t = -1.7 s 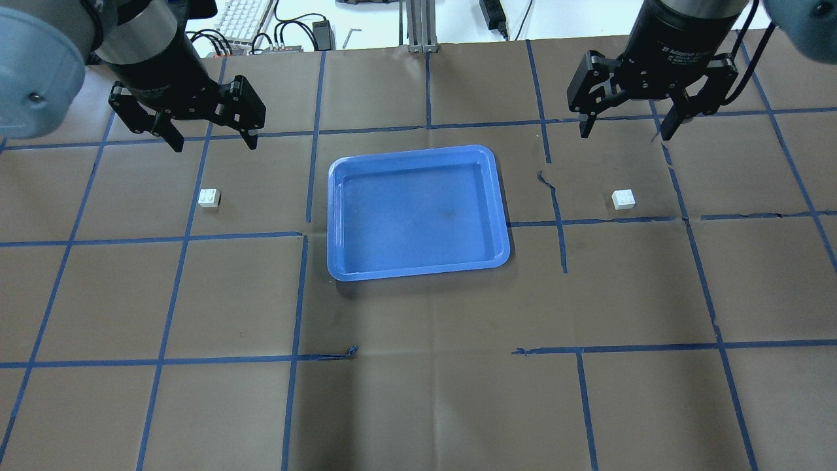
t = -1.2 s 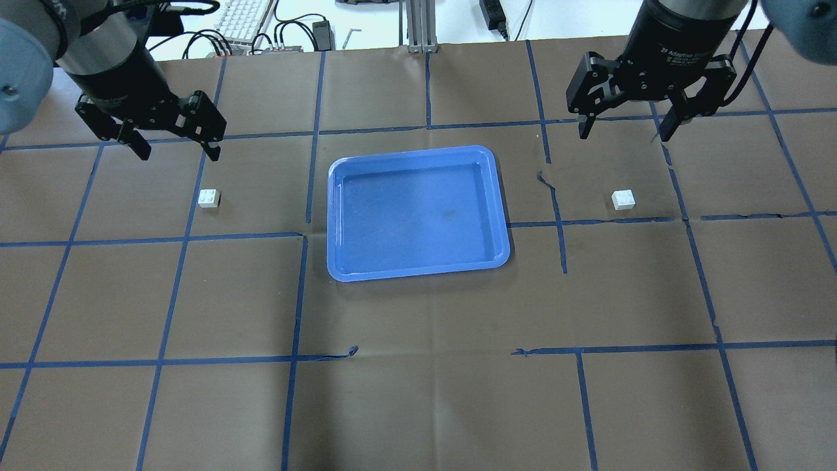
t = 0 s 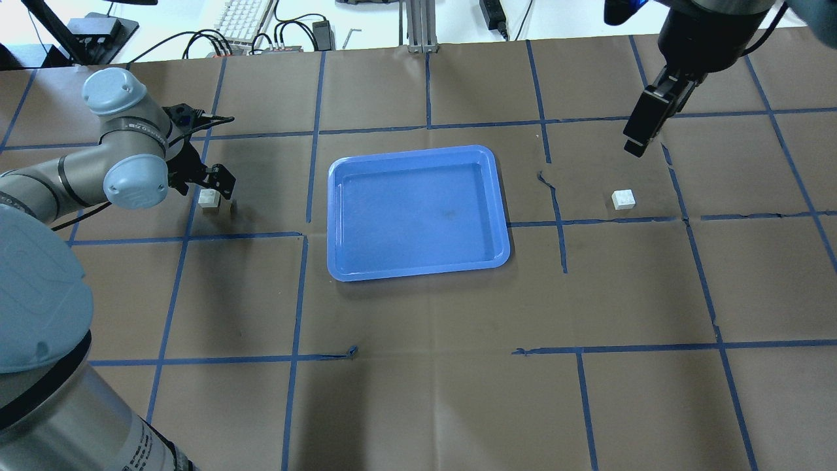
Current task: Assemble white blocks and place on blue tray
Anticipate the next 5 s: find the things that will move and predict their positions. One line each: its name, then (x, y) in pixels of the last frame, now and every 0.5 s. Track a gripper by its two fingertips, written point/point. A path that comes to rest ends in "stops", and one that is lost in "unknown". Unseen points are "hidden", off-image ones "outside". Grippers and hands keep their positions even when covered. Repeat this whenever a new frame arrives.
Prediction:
white block: (209, 199) (208, 197) (251, 179) hidden hidden hidden hidden (395, 220) stops
white block: (624, 199) (624, 199) (624, 199) (624, 199) (624, 199) (624, 199) (624, 199) (624, 199) (627, 193) (612, 178) (545, 179)
robot's left gripper: (189, 194)/(229, 197) (205, 198)/(224, 201) (237, 178)/(251, 183) (339, 163)/(345, 178) (397, 197)/(395, 213) (404, 217)/(402, 233) (399, 200)/(395, 231) (335, 163)/(331, 209) (250, 164)/(258, 217) (194, 172)/(245, 205) (174, 180)/(245, 186)
robot's right gripper: (635, 151)/(671, 110) (697, 151)/(694, 102) (727, 154)/(702, 109) (702, 177)/(679, 134) (663, 190)/(648, 149) (636, 198)/(624, 158) (635, 212)/(622, 173) (632, 216)/(621, 187) (629, 205)/(623, 191) (626, 183)/(621, 167) (549, 185)/(544, 169)

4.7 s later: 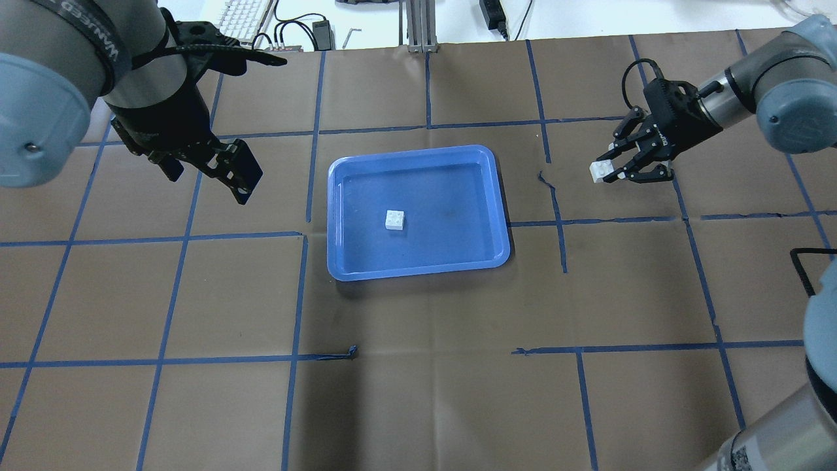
white block: (602, 171) (509, 184) (444, 200) (426, 214) (417, 222) (412, 226) stops
robot's left gripper: (181, 178)/(244, 199) (173, 177)/(245, 179) (175, 168)/(247, 168) stops
robot's right gripper: (603, 180)/(598, 164) (513, 192)/(508, 176) (442, 209)/(441, 192) (423, 222)/(424, 207) (416, 231)/(417, 216) stops

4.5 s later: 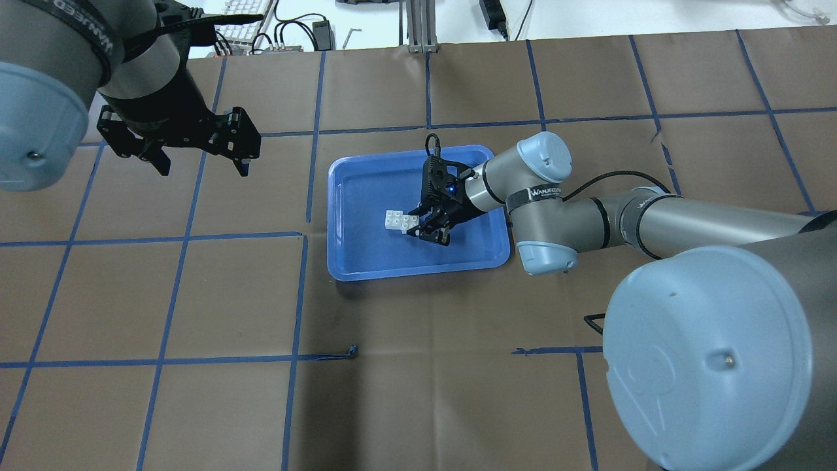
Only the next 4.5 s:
robot's right gripper: (411, 233)/(412, 218) (411, 232)/(412, 217) (410, 229)/(412, 214) (410, 228)/(412, 213) (410, 229)/(412, 212) (410, 230)/(413, 208) (412, 216)/(420, 178) (438, 182)/(450, 143) (511, 151)/(530, 110) (588, 138)/(638, 114)

